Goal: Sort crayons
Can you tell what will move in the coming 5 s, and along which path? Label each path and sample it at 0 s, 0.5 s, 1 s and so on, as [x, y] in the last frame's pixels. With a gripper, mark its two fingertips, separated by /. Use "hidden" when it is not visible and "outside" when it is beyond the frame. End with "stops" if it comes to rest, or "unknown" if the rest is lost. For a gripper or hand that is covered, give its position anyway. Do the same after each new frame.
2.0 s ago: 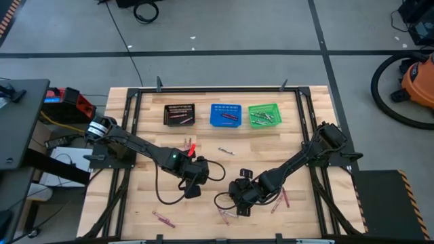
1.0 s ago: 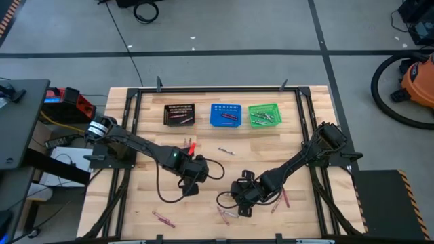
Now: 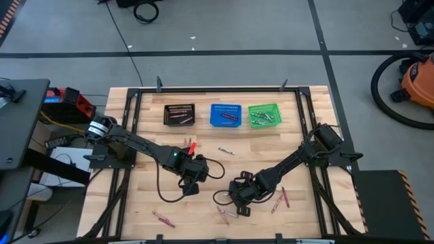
robot's right gripper: [237, 196]/[238, 193] [237, 195]/[237, 194] [239, 191]/[239, 191] [248, 171]/[248, 170] [257, 145]/[257, 145] [263, 128]/[264, 128] [266, 115]/[266, 115] [268, 114]/[268, 114] [269, 116]/[269, 115] stops

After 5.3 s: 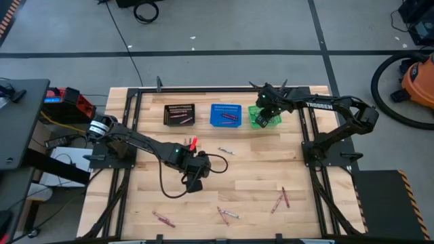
robot's left gripper: [198, 169]/[199, 174] [188, 176]/[189, 181] [182, 183]/[184, 188] [182, 184]/[184, 189] [186, 183]/[187, 188] [186, 183]/[188, 188] [186, 183]/[188, 188] [187, 183]/[188, 188] [187, 184]/[189, 189] [188, 184]/[189, 189] [193, 184]/[194, 189]
robot's right gripper: [262, 116]/[264, 113] [262, 126]/[264, 123] [272, 149]/[274, 146] [280, 172]/[283, 169] [290, 188]/[292, 185] [288, 197]/[291, 194] [289, 199]/[293, 197] [287, 200]/[290, 198] [287, 200]/[289, 198] [288, 198]/[289, 198] [288, 196]/[288, 196]

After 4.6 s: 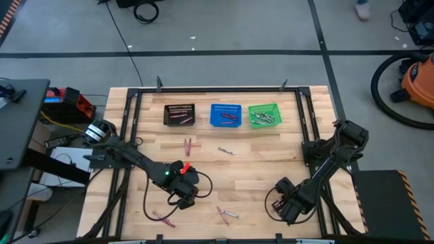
magenta crayon: hidden hidden [269, 186] [250, 183] [243, 182] [237, 182] [237, 180] [233, 176] hidden hidden hidden
robot's left gripper: [188, 184]/[189, 189] [195, 184]/[196, 190] [214, 188]/[214, 194] [230, 181]/[230, 186] [235, 180]/[236, 185] [238, 176]/[239, 182] [239, 174]/[239, 177] [237, 175]/[237, 177] [228, 160]/[229, 161] [226, 141]/[227, 142] [223, 119]/[223, 121]
robot's right gripper: [288, 199]/[288, 198] [286, 195]/[286, 195] [272, 188]/[272, 187] [252, 184]/[252, 184] [240, 183]/[240, 182] [238, 183]/[239, 182] [237, 181]/[237, 180] [238, 184]/[238, 183] [240, 188]/[240, 187] [241, 186]/[241, 185] [242, 184]/[242, 184]

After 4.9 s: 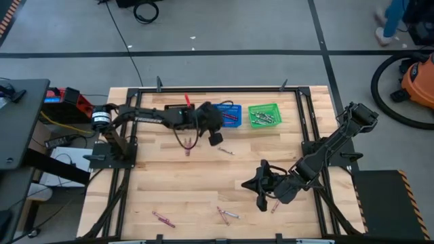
robot's left gripper: [224, 123]/[224, 125] [223, 108]/[224, 109] [222, 112]/[223, 113] [222, 112]/[222, 113] [222, 113]/[223, 114] [222, 113]/[223, 114] [222, 112]/[223, 114] [222, 111]/[223, 114] [216, 109]/[217, 112] [210, 118]/[211, 121] [205, 126]/[205, 130]

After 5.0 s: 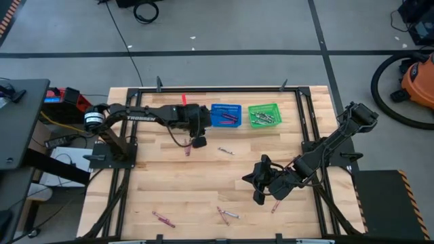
robot's left gripper: [205, 126]/[205, 130] [191, 152]/[191, 156] [186, 169]/[187, 174] [186, 152]/[189, 154] [183, 140]/[186, 142] [182, 144]/[185, 145] [185, 144]/[188, 145] [181, 145]/[184, 146] stops
robot's right gripper: [243, 178]/[243, 178] [243, 178]/[243, 178] [243, 178]/[243, 178] [243, 178]/[243, 178] [244, 183]/[244, 182] [246, 187]/[246, 187] [244, 189]/[244, 189] stops

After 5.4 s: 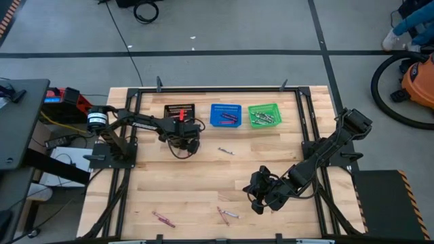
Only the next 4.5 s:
pink crayon: [181, 146] [181, 142] [180, 135] hidden [176, 117] [176, 118] [178, 119] [179, 119] hidden [179, 119]
robot's left gripper: [181, 147]/[182, 147] [184, 145]/[185, 145] [183, 133]/[184, 134] [181, 120]/[181, 120] [180, 114]/[181, 115] [181, 114]/[182, 115] [181, 114]/[182, 115] [180, 113]/[182, 117] [182, 120]/[184, 124] [181, 150]/[182, 154]
robot's right gripper: [243, 190]/[243, 189] [243, 190]/[243, 189] [243, 190]/[243, 189] [243, 189]/[243, 189] [243, 189]/[243, 189] [243, 189]/[243, 189] [243, 189]/[243, 189] [243, 189]/[243, 189] [237, 191]/[238, 190] [234, 196]/[234, 195]

